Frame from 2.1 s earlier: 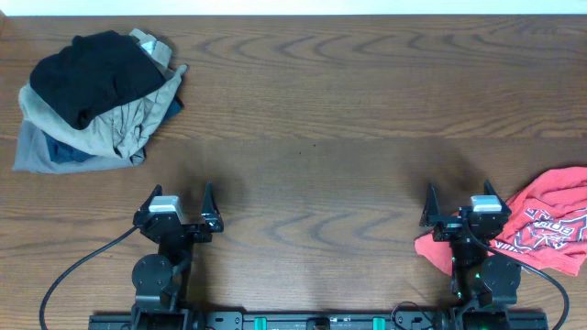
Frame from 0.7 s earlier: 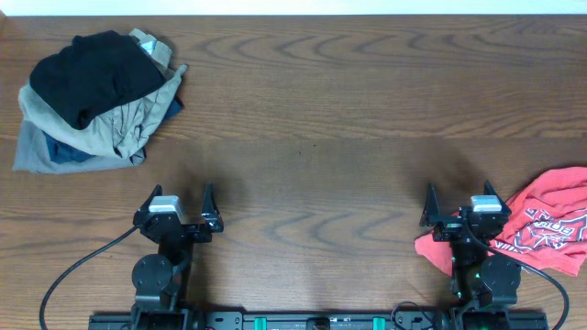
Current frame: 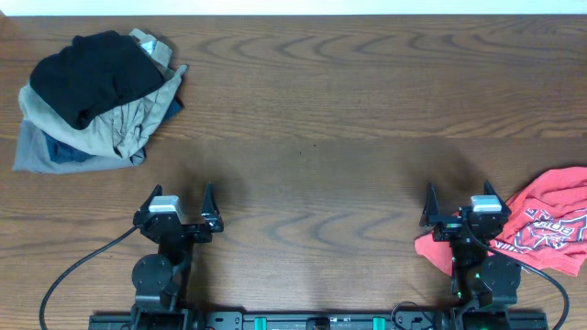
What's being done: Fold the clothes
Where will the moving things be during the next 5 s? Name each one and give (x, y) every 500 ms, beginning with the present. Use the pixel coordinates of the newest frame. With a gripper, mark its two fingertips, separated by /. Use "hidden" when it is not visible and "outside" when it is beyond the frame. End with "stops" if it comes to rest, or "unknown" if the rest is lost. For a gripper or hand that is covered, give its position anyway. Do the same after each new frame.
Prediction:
red soccer T-shirt: (537, 223) (537, 223) (537, 223) (537, 223) (531, 216) (512, 190) (498, 172) (486, 160) stops
robot's left gripper: (158, 184)/(205, 184) (159, 184)/(204, 183) (161, 172)/(206, 169) (165, 170)/(210, 165) (165, 171)/(210, 166) (165, 169)/(209, 163) (168, 160)/(212, 154) (195, 150)/(231, 139) (297, 164)/(331, 164) (366, 197)/(397, 198) (395, 190)/(416, 178)
robot's right gripper: (429, 182)/(483, 180) (428, 183)/(480, 183) (437, 192)/(491, 196) (442, 203)/(492, 211) (453, 227)/(474, 232) (446, 186)/(446, 186) (368, 136)/(403, 138) (436, 172)/(482, 186) (453, 200)/(500, 221) (454, 211)/(502, 234) (453, 214)/(502, 237)

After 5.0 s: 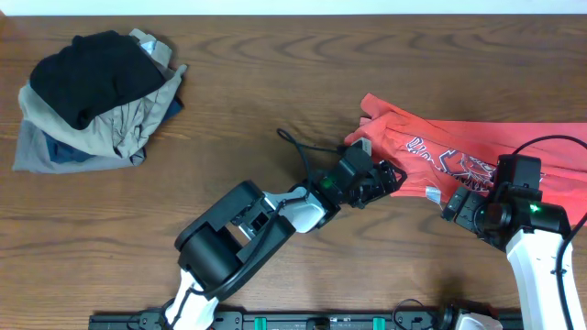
red soccer T-shirt: (486, 160) (482, 161) (477, 162) (351, 146) (345, 143) (344, 143) (336, 145) (320, 144) (318, 133) (321, 121) (318, 119)
robot's left gripper: (395, 190)/(416, 178) (400, 190)/(403, 188) (339, 166)/(340, 166) (222, 130)/(249, 115) (258, 168)/(287, 157) (306, 167)/(317, 164) (299, 189)/(300, 188) (287, 195)/(287, 195) (241, 183)/(242, 183) (206, 138)/(209, 137) (213, 182)/(248, 164)
robot's right gripper: (453, 214)/(502, 237) (453, 215)/(501, 238) (454, 212)/(502, 234) (453, 211)/(500, 234) (450, 211)/(497, 233) (435, 208)/(481, 228) (394, 199)/(435, 207) (406, 204)/(406, 204) (464, 77)/(467, 78) (444, 123)/(493, 132) (442, 150)/(492, 159)

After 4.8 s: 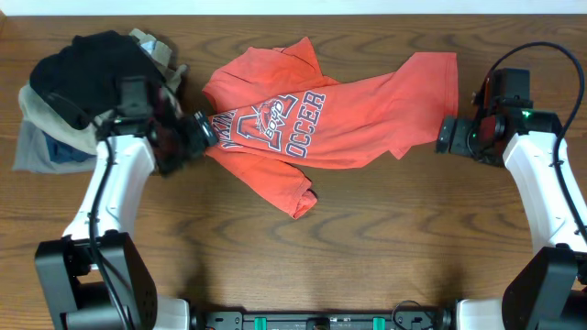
robot's left gripper: (190, 158)/(222, 137) (254, 191)/(280, 183) (304, 212)/(306, 212) (236, 184)/(237, 184) (250, 139)/(251, 139) (254, 151)/(255, 151) (179, 141)/(180, 141) (269, 172)/(285, 178) (217, 172)/(264, 172) (182, 160)/(210, 144) (204, 177)/(228, 160)
robot's right gripper: (442, 146)/(492, 155) (441, 154)/(491, 163) (440, 157)/(490, 166) stops

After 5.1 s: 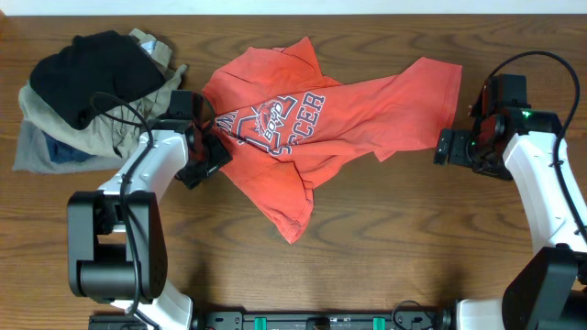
red soccer T-shirt: (314, 126) (314, 126) (314, 126) (313, 126) (293, 138) (293, 138) (294, 138) (293, 139) (286, 142) stops
robot's left gripper: (207, 176)/(228, 160) (205, 177)/(222, 164) (213, 173)/(229, 161) (211, 178)/(211, 178) (148, 185)/(178, 164) (179, 221)/(202, 205) (199, 209)/(210, 200) (204, 224)/(204, 223) (154, 209)/(155, 208) stops
robot's right gripper: (440, 160)/(490, 169) (440, 160)/(490, 169) (440, 160)/(490, 169) (440, 160)/(490, 169) (440, 161)/(490, 169) (441, 161)/(490, 169) (440, 161)/(490, 169) (439, 162)/(489, 170) (408, 163)/(445, 166) (390, 155)/(425, 160) (405, 143)/(405, 143)

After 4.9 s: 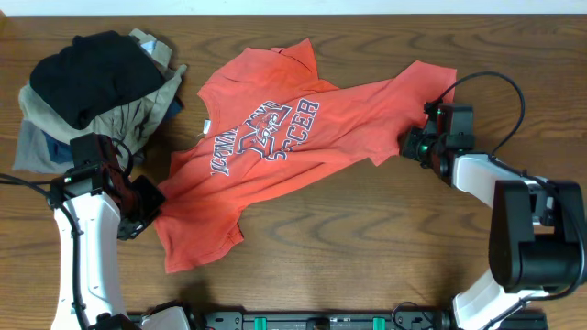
red soccer T-shirt: (285, 143) (281, 150) (281, 149) (281, 148) (281, 147) (281, 147) (282, 136) (284, 125) (306, 124) (323, 124) (328, 61)
robot's left gripper: (154, 209)/(154, 208) (153, 206)/(154, 205) (153, 205)/(154, 205) (153, 205)/(154, 205) (152, 204)/(153, 204) (152, 204)/(153, 204) (165, 190)/(165, 189) (120, 104)/(121, 103) (46, 35)/(47, 35) outside outside
robot's right gripper: (402, 141)/(405, 142) (443, 115)/(443, 115) (440, 70)/(446, 70) (428, 118)/(442, 120) (406, 145)/(426, 147) (409, 146)/(409, 146) (449, 160)/(449, 160) (495, 128)/(495, 128) (579, 81)/(579, 81) outside outside

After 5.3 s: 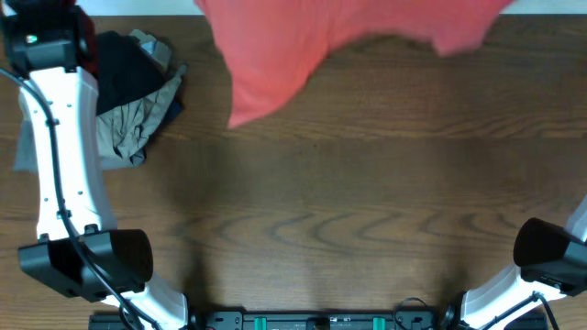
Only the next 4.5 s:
red soccer T-shirt: (330, 14) (353, 44) (355, 67) (352, 95) (343, 132) (330, 109) (314, 38) (328, 38) (362, 97) (361, 135)
robot's left gripper: outside (179, 27)/(179, 27) (201, 98)/(202, 97) (129, 15)/(130, 15) outside outside outside outside (224, 133)/(225, 132) (225, 210)/(226, 209)
robot's right gripper: outside (582, 41)/(582, 41) (531, 126)/(531, 126) outside outside outside outside outside (536, 155)/(536, 155) (520, 221)/(520, 221)

